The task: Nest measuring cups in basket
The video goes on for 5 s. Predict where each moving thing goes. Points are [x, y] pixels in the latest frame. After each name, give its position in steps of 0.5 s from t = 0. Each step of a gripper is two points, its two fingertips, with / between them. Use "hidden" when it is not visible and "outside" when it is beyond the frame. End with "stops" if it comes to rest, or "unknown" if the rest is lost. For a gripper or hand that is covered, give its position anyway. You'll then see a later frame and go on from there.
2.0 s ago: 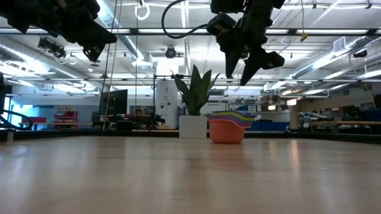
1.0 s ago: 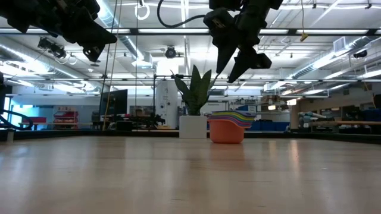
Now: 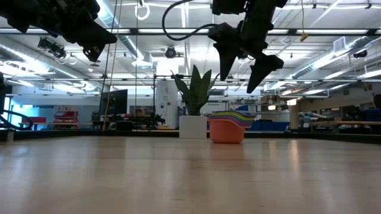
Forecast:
stack of colorful measuring cups: [230, 126] [229, 126] [229, 126] [229, 126] [228, 126] [225, 126] [222, 126] stops
robot's right gripper: [224, 81]/[249, 93] [221, 107]/[250, 115] [218, 120]/[246, 124] [218, 126]/[246, 129] [219, 127]/[246, 130] [220, 127]/[244, 130] [222, 127]/[238, 130] [222, 126]/[236, 129] stops

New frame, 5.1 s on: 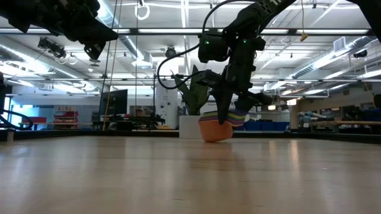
stack of colorful measuring cups: [219, 125] [220, 124] [223, 123] [227, 121] [227, 121] [226, 117] [225, 108] [236, 86] [256, 57] [274, 31] [284, 20]
robot's right gripper: [222, 125]/[234, 129] [223, 125]/[234, 129] [224, 125]/[233, 128] [226, 126]/[231, 128] [226, 126]/[231, 127] [226, 126]/[230, 127] [225, 116]/[229, 118] [231, 91]/[234, 94] [252, 55]/[254, 58] [293, 25]/[292, 30] [307, 17]/[305, 22]

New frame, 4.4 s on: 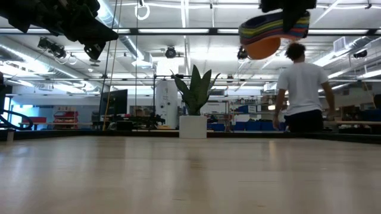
stack of colorful measuring cups: [272, 33] [282, 22] [292, 11] [305, 2] [321, 0] hidden hidden hidden hidden hidden hidden
robot's left gripper: [117, 37]/[116, 36] [117, 37]/[117, 36] [117, 36]/[117, 35] [100, 11]/[99, 10] [100, 7]/[99, 6] outside outside outside outside stops
robot's right gripper: [285, 32]/[285, 36] [305, 18]/[304, 23] [326, 8]/[322, 14] outside outside outside outside outside outside outside outside

